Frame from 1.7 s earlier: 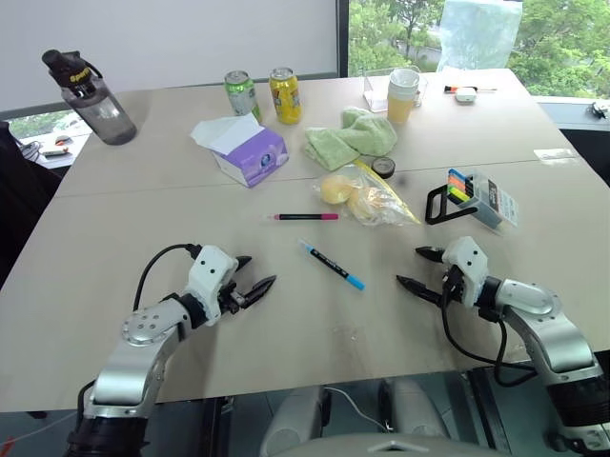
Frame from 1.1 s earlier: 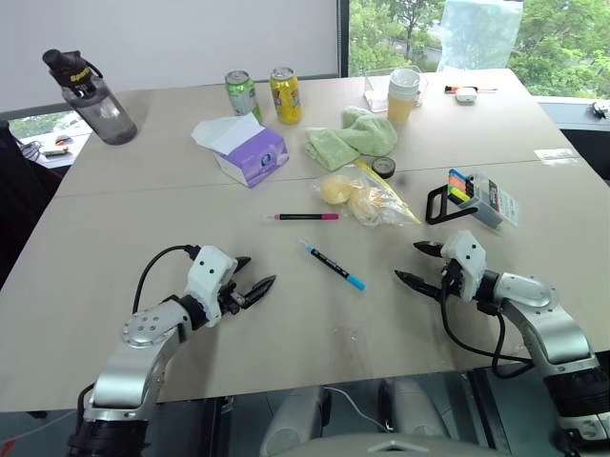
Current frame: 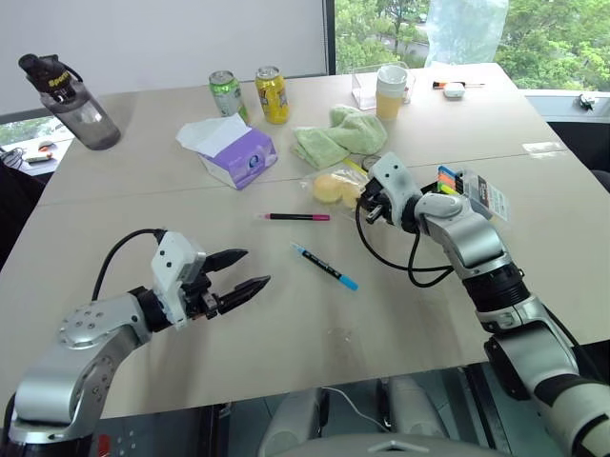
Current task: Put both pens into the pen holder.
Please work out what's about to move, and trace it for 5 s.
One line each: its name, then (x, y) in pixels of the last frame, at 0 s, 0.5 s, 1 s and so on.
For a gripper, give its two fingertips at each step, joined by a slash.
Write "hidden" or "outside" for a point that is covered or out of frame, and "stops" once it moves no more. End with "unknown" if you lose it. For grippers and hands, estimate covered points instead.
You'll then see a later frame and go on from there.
clear plastic bag of buns: (347, 190) (386, 90) (422, 43) (452, 75) (482, 107) (488, 110) stops
black pen with blue cap: (325, 267) (326, 267) (325, 267) (322, 267) (318, 267) (323, 267) (320, 267) (307, 241) (359, 177) (406, 141) (423, 159)
left gripper: (249, 251)/(271, 276) (246, 248)/(270, 271) (244, 250)/(268, 272) (242, 257)/(265, 281) (240, 265)/(262, 289) (220, 275)/(242, 300) (217, 272)/(239, 296) (219, 266)/(242, 290) (235, 242)/(258, 267) (249, 225)/(272, 250) (254, 222)/(277, 248)
right gripper: (364, 197)/(359, 203) (413, 86)/(409, 92) (426, 52)/(421, 62) (386, 134)/(375, 154) (345, 216)/(329, 247) (316, 246)/(305, 269) (315, 260)/(311, 269) (305, 238)/(303, 243) (354, 173)/(351, 179) (400, 135)/(396, 142) (416, 151)/(413, 159)

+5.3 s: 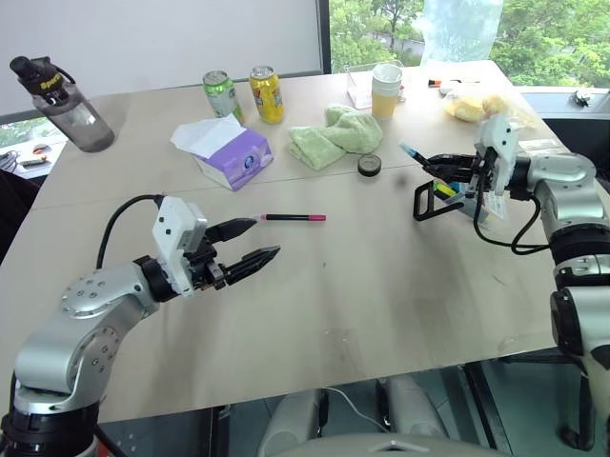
clear plastic bag of buns: (487, 109) (487, 108) (486, 108) (486, 109) (483, 108) (476, 107) (468, 106) (469, 106) (472, 107) (475, 106) (479, 106)
black pen with blue cap: (434, 169) (444, 173) (456, 183) hidden hidden hidden (447, 182) (448, 182) (451, 183) hidden hidden
black pen with pink cap: (290, 217) (290, 217) (289, 218) (289, 218) (286, 218) (281, 219) (275, 220) (264, 212) (247, 198) (350, 161) (401, 151)
clear pen holder with black handle: (463, 194) (463, 194) (462, 194) (462, 194) (460, 193) (454, 192) (448, 190) (449, 190) (452, 190) (455, 191) (458, 192)
left gripper: (257, 221)/(280, 247) (260, 218)/(283, 244) (264, 215)/(286, 243) (257, 220)/(279, 248) (240, 236)/(264, 261) (223, 245)/(249, 270) (205, 254)/(234, 278) (203, 257)/(232, 280) (205, 254)/(234, 277) (218, 248)/(244, 272) (223, 243)/(248, 267)
right gripper: (426, 161)/(422, 169) (434, 154)/(427, 168) (439, 140)/(425, 171) (392, 149)/(379, 187) (331, 183)/(321, 218) (312, 198)/(303, 224) (293, 213)/(286, 231) (277, 212)/(274, 219) (260, 199)/(257, 205) (359, 164)/(355, 170) (409, 156)/(406, 164)

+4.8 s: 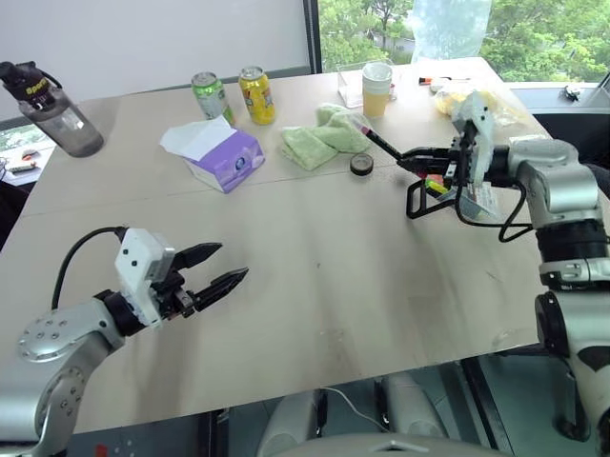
black pen with pink cap: (392, 150) (414, 151) (419, 157) (428, 162) (438, 164) (442, 167) (442, 173) (425, 187) (398, 207) (381, 217) (374, 218)
clear pen holder with black handle: (457, 191) (459, 192) (460, 193) (463, 195) (470, 198) (474, 200) (475, 201) (475, 200) (474, 200) (472, 199) (467, 198)
left gripper: (223, 245)/(249, 268) (223, 240)/(248, 265) (234, 247)/(255, 275) (243, 243)/(260, 276) (246, 237)/(263, 273) (246, 237)/(262, 271) (246, 236)/(262, 270) (245, 233)/(261, 268) (247, 232)/(263, 266) (248, 230)/(265, 264) (246, 235)/(264, 268)
right gripper: (400, 155)/(396, 163) (423, 157)/(419, 165) (428, 161)/(424, 169) (436, 166)/(432, 173) (447, 169)/(444, 176) (452, 170)/(449, 178) (457, 169)/(447, 186) (459, 164)/(448, 188) (442, 150)/(431, 179) (407, 160)/(391, 182) (378, 184)/(361, 200)

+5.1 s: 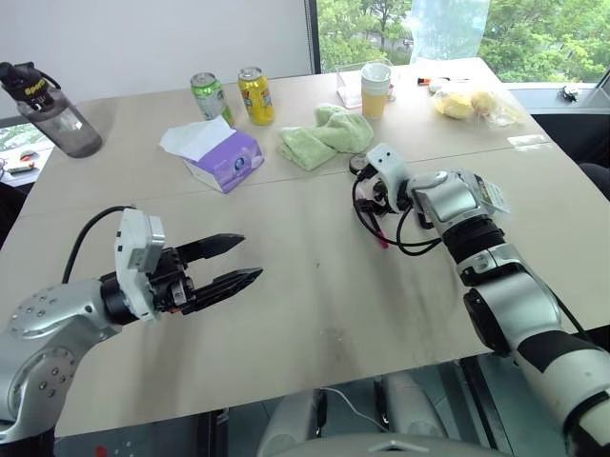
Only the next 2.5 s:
black pen with pink cap: (373, 218) (383, 212) (382, 174) (420, 165) (436, 169) (454, 183)
right gripper: (374, 188)/(357, 204) (362, 195)/(358, 200) (355, 151)/(352, 157) (395, 139)/(391, 148) (413, 145)/(408, 155) (425, 149)/(418, 171)

